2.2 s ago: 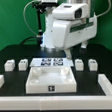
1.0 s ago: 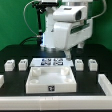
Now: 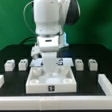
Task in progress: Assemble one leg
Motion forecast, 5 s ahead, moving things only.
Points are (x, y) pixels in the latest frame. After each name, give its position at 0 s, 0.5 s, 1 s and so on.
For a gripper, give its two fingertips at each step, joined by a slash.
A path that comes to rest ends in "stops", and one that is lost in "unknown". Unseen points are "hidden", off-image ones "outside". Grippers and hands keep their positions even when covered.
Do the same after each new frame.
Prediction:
white square tabletop: (51, 80) (51, 81) (52, 82) (65, 86) (74, 87) (80, 87) stops
gripper: (50, 76)/(50, 69) (50, 73)/(50, 71) (50, 73)/(50, 72) (65, 77)/(65, 77) (75, 77)/(75, 77) (76, 78)/(75, 77) (76, 82)/(75, 74) (76, 82)/(75, 73) (83, 65)/(88, 59) (87, 62)/(100, 57) (90, 59)/(106, 57)

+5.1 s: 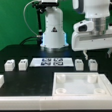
white table leg with tags: (93, 65) (93, 65) (93, 65) (93, 65) (93, 64) (94, 63) (95, 53) (91, 45) (91, 48) (93, 54) (97, 61)
gripper: (90, 59)/(106, 58) (89, 60)/(105, 59) (88, 63)/(104, 62) (88, 65)/(102, 64) (91, 65)/(99, 65) (91, 65)/(98, 65) (91, 50)/(97, 50) (86, 47)/(94, 46) (85, 47)/(93, 46) (98, 51)/(108, 49) (98, 52)/(108, 51)

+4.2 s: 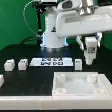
white table leg with tags: (91, 50) (95, 57) (98, 63) (101, 70) (101, 76) (102, 78) (102, 80) stops
gripper: (86, 50)/(95, 48) (98, 52)/(108, 50) (98, 57)/(108, 55) (97, 69)/(107, 68) (96, 76)/(106, 74) (97, 79)/(107, 78) (92, 80)/(111, 77) (91, 80)/outside (87, 75)/(111, 72) (90, 78)/outside (96, 76)/(107, 76)

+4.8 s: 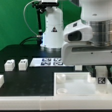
gripper: (95, 77)/(108, 76) (96, 74)/(106, 77) (99, 72)/(103, 77) (96, 71)/(110, 79) (92, 75)/outside (96, 76)/outside (97, 75)/(106, 78) (103, 75)/(107, 78) (95, 76)/outside (92, 77)/outside (97, 77)/(110, 77)

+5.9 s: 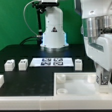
gripper: (101, 76)/(105, 79) (95, 76)/outside (90, 78)/outside (95, 78)/(108, 78) (96, 76)/(102, 79) (97, 75)/(101, 81) (95, 78)/outside (92, 81)/outside (96, 80)/(108, 79) (96, 79)/(106, 81) (99, 78)/(101, 82)

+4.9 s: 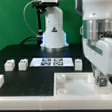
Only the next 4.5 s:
gripper: (98, 78)/(101, 82) (101, 77)/(100, 81) (100, 75)/(104, 83) (94, 75)/(110, 83) (97, 77)/outside (96, 79)/outside (98, 79)/(109, 80) (101, 79)/(108, 81) (104, 80)/(107, 84) (105, 79)/(106, 85)

